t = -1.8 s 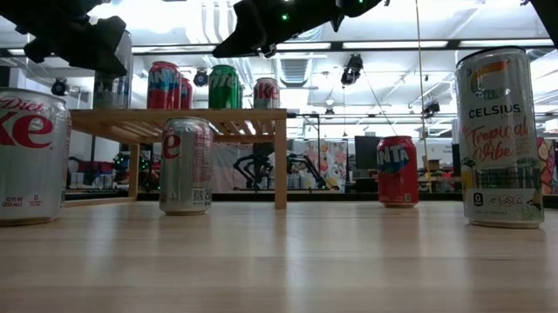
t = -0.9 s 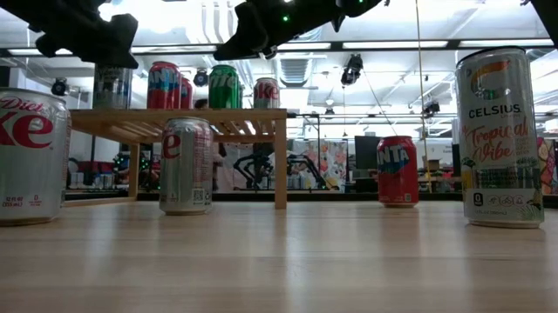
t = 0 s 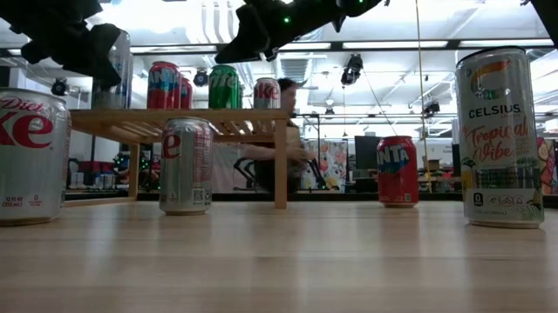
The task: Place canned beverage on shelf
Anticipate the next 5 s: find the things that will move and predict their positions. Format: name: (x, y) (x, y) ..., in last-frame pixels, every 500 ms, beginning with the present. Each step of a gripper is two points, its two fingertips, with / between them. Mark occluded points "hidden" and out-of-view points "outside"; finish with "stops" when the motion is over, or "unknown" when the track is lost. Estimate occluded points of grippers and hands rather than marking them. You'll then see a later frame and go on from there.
robot's left gripper: (119, 79)/(119, 79) (138, 50)/(138, 50) outside (121, 17)/(121, 17) (121, 32)/(121, 32) (120, 31)/(120, 31) (118, 30)/(118, 30) (118, 30)/(118, 30) (119, 17)/(119, 17) (116, 23)/(116, 23) (103, 18)/(103, 18)
robot's right gripper: (217, 60)/(217, 60) (232, 58)/(233, 58) (255, 51)/(255, 51) (278, 54)/(278, 55) (286, 62)/(286, 62) stops

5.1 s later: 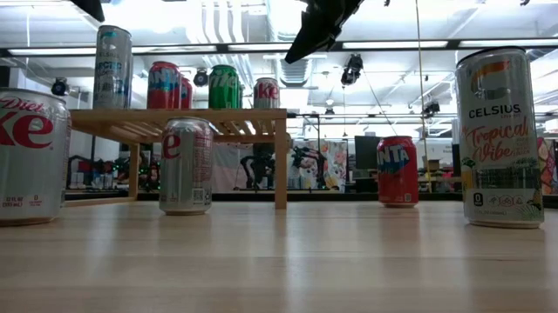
robot's left gripper: (101, 21)/(101, 21) (102, 26)/(102, 26) (104, 23)/(104, 23) (136, 28)/(136, 28) (125, 38)/(125, 38) (119, 40)/(119, 40) (130, 33)/(130, 33) (138, 39)/(138, 39) (133, 46)/(133, 46) (129, 43)/(129, 43) (130, 41)/(130, 41)
robot's right gripper: (286, 62)/(286, 62) (286, 62)/(287, 62) (285, 60)/(285, 61) (281, 56)/(281, 57) (281, 56)/(281, 57) (281, 56)/(281, 57) (281, 56)/(281, 57) (281, 56)/(281, 57) (280, 56)/(280, 56) (280, 56)/(280, 56) (273, 53)/(273, 53)

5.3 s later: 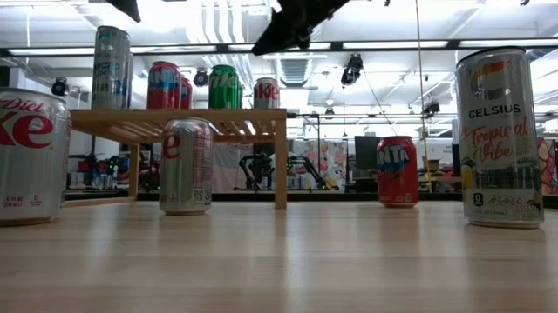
robot's left gripper: (138, 24)/(138, 24) outside outside (124, 1)/(124, 1) (109, 28)/(109, 28) (126, 47)/(126, 47) (131, 44)/(131, 44) (129, 53)/(129, 53) (128, 55)/(128, 55) (128, 56)/(128, 56) (124, 59)/(124, 59)
robot's right gripper: (251, 53)/(252, 53) (225, 40)/(226, 40) (212, 34)/(213, 35) (198, 40)/(199, 40) (198, 41)/(199, 41) (198, 43)/(199, 44) (199, 46)/(199, 47) stops

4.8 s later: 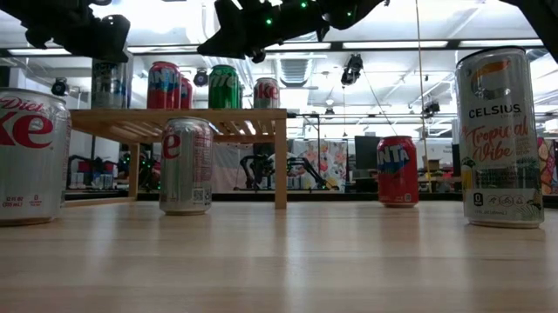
robot's left gripper: (126, 57)/(126, 57) (124, 61)/(124, 61) (125, 65)/(125, 65) (129, 57)/(129, 57) (135, 19)/(135, 19) outside outside outside outside outside (146, 22)/(146, 22)
robot's right gripper: (199, 50)/(200, 51) (199, 50)/(200, 51) (199, 50)/(200, 51) (199, 47)/(200, 48) (194, 31)/(195, 32) (190, 16)/(191, 17) (180, 41)/(180, 42) (194, 49)/(194, 49) (214, 52)/(214, 52) (238, 40)/(238, 40) (270, 33)/(270, 34)

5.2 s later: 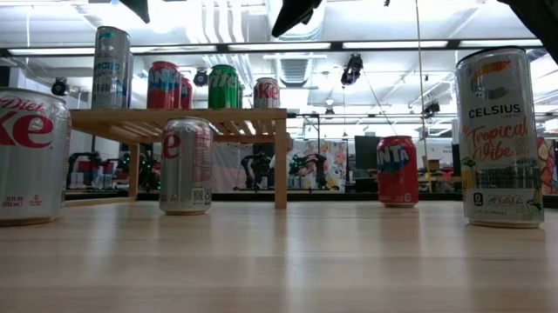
robot's left gripper: (145, 24)/(145, 24) outside outside (122, 14)/(122, 14) (111, 24)/(111, 24) (103, 22)/(103, 22) (103, 26)/(103, 26) (103, 33)/(103, 33) (102, 32)/(102, 32) (98, 28)/(98, 28) (119, 19)/(119, 19)

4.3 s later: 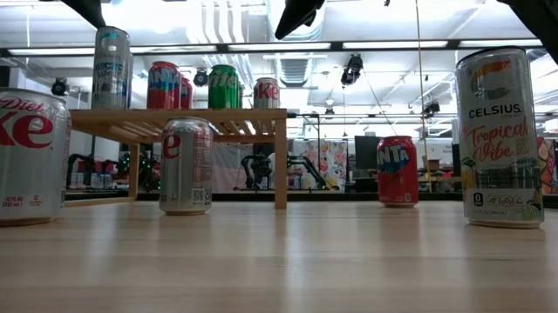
robot's left gripper: (101, 30)/(101, 30) (103, 25)/(103, 25) (131, 25)/(131, 25) (131, 34)/(131, 34) (123, 39)/(123, 39) (122, 39)/(122, 39) (131, 41)/(131, 41) (129, 50)/(129, 50) (126, 49)/(126, 49) (128, 46)/(128, 46) (134, 39)/(134, 39)

